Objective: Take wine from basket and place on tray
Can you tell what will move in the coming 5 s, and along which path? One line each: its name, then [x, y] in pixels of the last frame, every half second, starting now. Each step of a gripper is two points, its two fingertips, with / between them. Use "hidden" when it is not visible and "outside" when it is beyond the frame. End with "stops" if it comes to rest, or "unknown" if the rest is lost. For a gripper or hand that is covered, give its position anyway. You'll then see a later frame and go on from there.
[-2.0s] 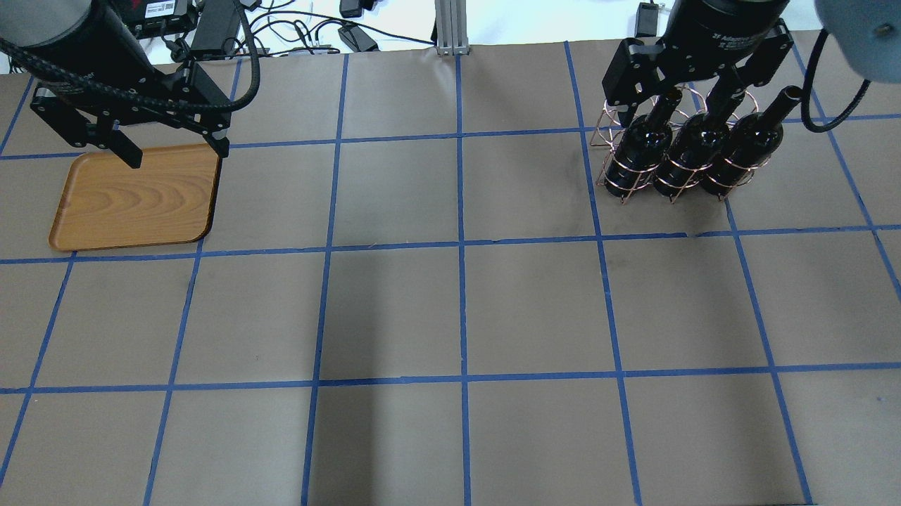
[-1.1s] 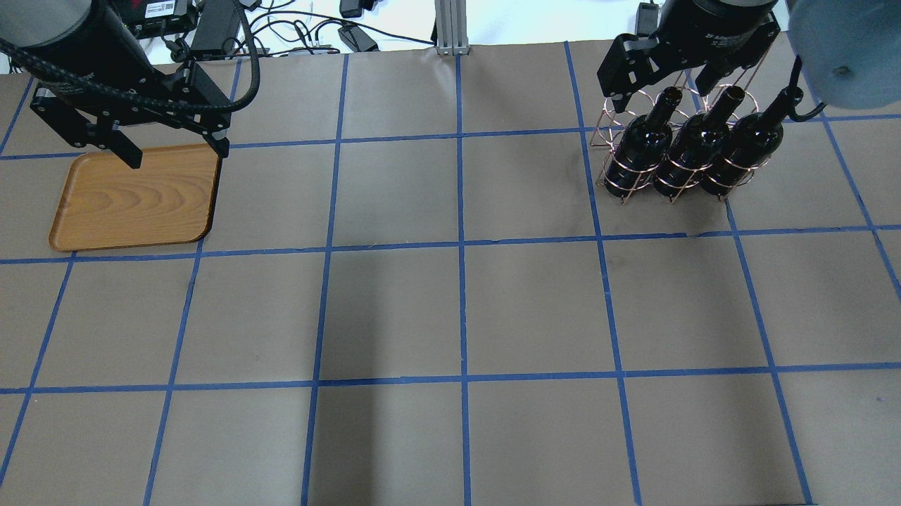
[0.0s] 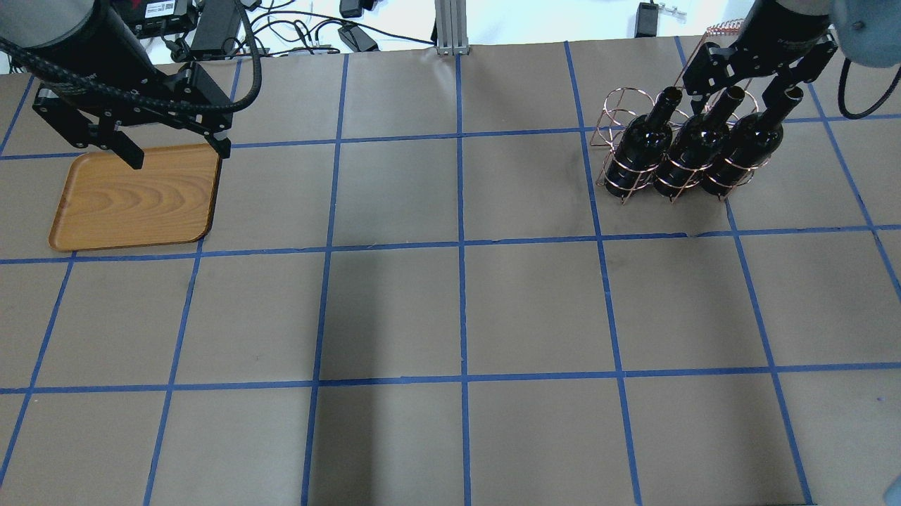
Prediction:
dark wine bottle: [697, 145] [697, 145] [697, 145] [697, 145] [697, 145] [701, 135] [715, 104] [730, 103] [657, 134] [531, 179] [437, 226]
robot's right gripper: [698, 108]/[766, 101] [698, 101]/[761, 92] [695, 106]/[755, 97] [705, 112]/[737, 107] [708, 113]/[732, 109] [709, 105]/[731, 102] [732, 57]/[756, 54] [776, 36]/[807, 34] [691, 69]/[723, 69] [495, 133]/[523, 135] [426, 188]/[451, 191]

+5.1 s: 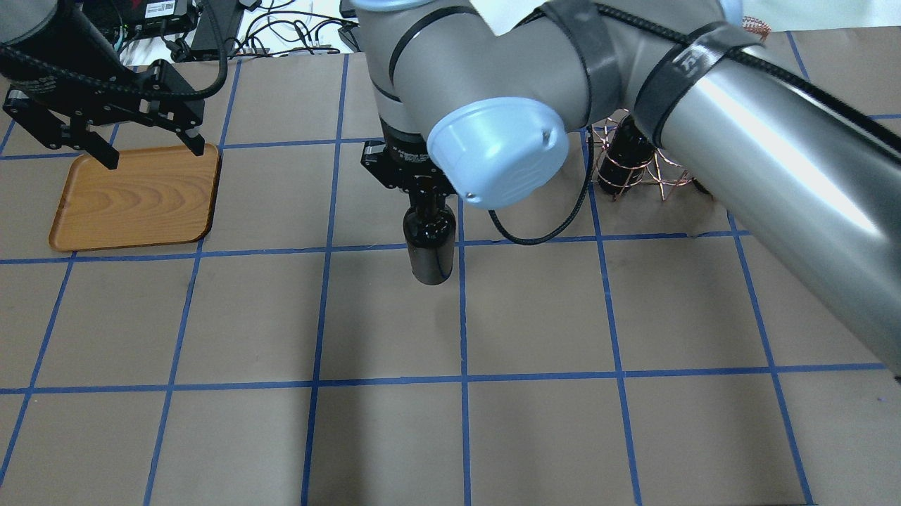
dark wine bottle: [429, 236] [413, 251] [404, 254] [391, 239] [390, 238] [390, 238] [390, 238] [390, 238] [390, 238] [355, 227] [302, 212]
robot's left gripper: [122, 162]/[200, 149] [109, 164]/[187, 152] [113, 170]/[190, 158] [113, 170]/[191, 158] [120, 172]/[197, 158] [231, 167]/[304, 157] [312, 177]/[378, 174] [343, 199]/[403, 199] [353, 211]/[399, 211] [362, 204]/[384, 203] [272, 178]/[295, 177]
robot's right gripper: [419, 197]/[443, 200] [400, 217]/[423, 222] [392, 222]/[414, 226] [379, 203]/[403, 209] [379, 148]/[449, 161] [530, 84]/[608, 88] [631, 89]/[717, 79] [634, 117]/[717, 106] [623, 134]/[705, 126] [614, 129]/[696, 123] [614, 128]/[695, 122]

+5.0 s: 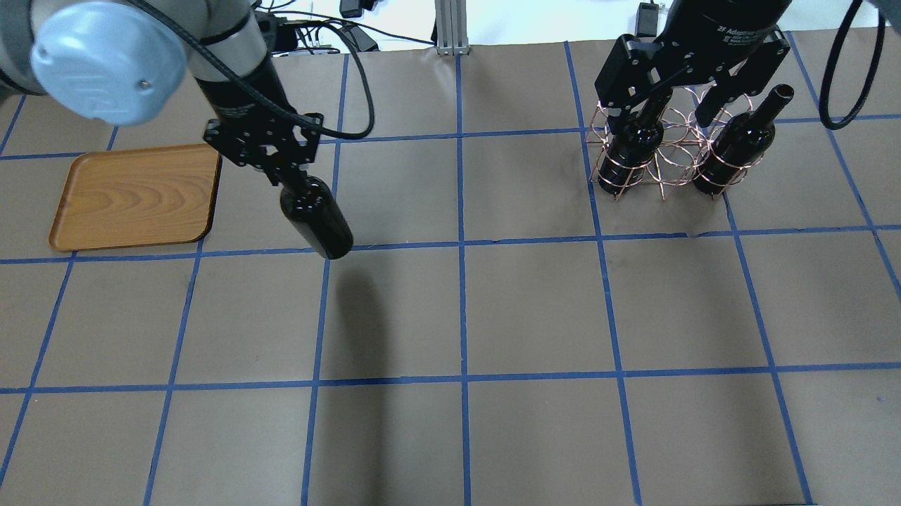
dark wine bottle: [314, 214] [172, 196] [98, 175] [85, 163] [85, 173] [91, 174] [97, 170] stops
robot's left gripper: [284, 181]/[308, 180] [125, 160]/[149, 160] [32, 142]/[54, 145] [25, 138]/[46, 141] [26, 152]/[46, 153] [32, 152]/[51, 153] [16, 146]/[60, 149] [0, 132]/[57, 137] [45, 126]/[110, 121] [138, 114]/[210, 102] [179, 149]/[251, 142]
robot's right gripper: [614, 128]/[695, 123] [616, 128]/[698, 122] [619, 127]/[701, 120] [620, 126]/[702, 119] [620, 126]/[702, 119] [621, 126]/[703, 119] [629, 123]/[711, 118] stops

